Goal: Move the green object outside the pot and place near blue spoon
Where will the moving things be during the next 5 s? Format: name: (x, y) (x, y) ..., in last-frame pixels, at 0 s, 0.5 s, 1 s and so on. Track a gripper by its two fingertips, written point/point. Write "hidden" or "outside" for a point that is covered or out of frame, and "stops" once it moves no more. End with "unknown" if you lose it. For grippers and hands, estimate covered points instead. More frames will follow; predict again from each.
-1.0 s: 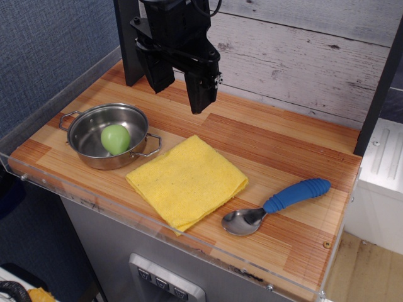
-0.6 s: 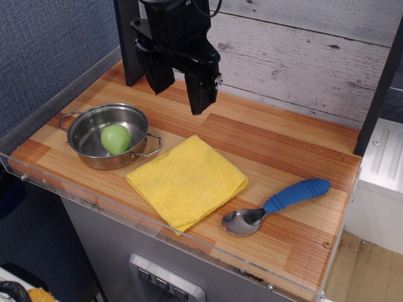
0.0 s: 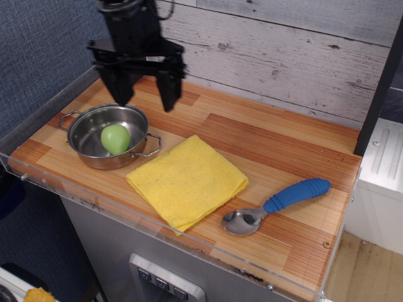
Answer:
green toy pear: (115, 139) (115, 139) (115, 139) (118, 140) (120, 142) (113, 141) (113, 140) (117, 115) (139, 64) (205, 60) (246, 89)
black robot gripper: (123, 103)/(168, 109) (83, 103)/(131, 105) (72, 117)/(119, 120) (82, 133)/(128, 136) (92, 148)/(137, 151) (93, 145)/(132, 147) (94, 145)/(131, 146) (98, 119)/(136, 119) (120, 68)/(159, 70) (187, 64)/(224, 68) (229, 90)/(263, 98)

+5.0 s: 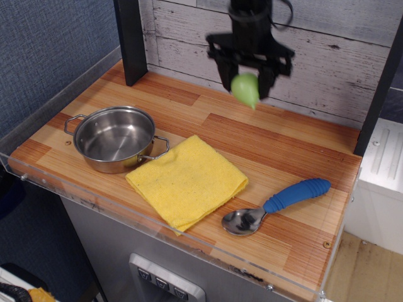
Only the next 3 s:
green toy pear: (246, 89) (263, 116) (281, 143) (277, 144) stops
black robot gripper: (229, 90)/(263, 98) (248, 115)/(280, 126) (266, 141)/(298, 154) (259, 139)/(294, 154) (254, 140)/(291, 156) (256, 124)/(296, 138) (261, 96)/(305, 108)

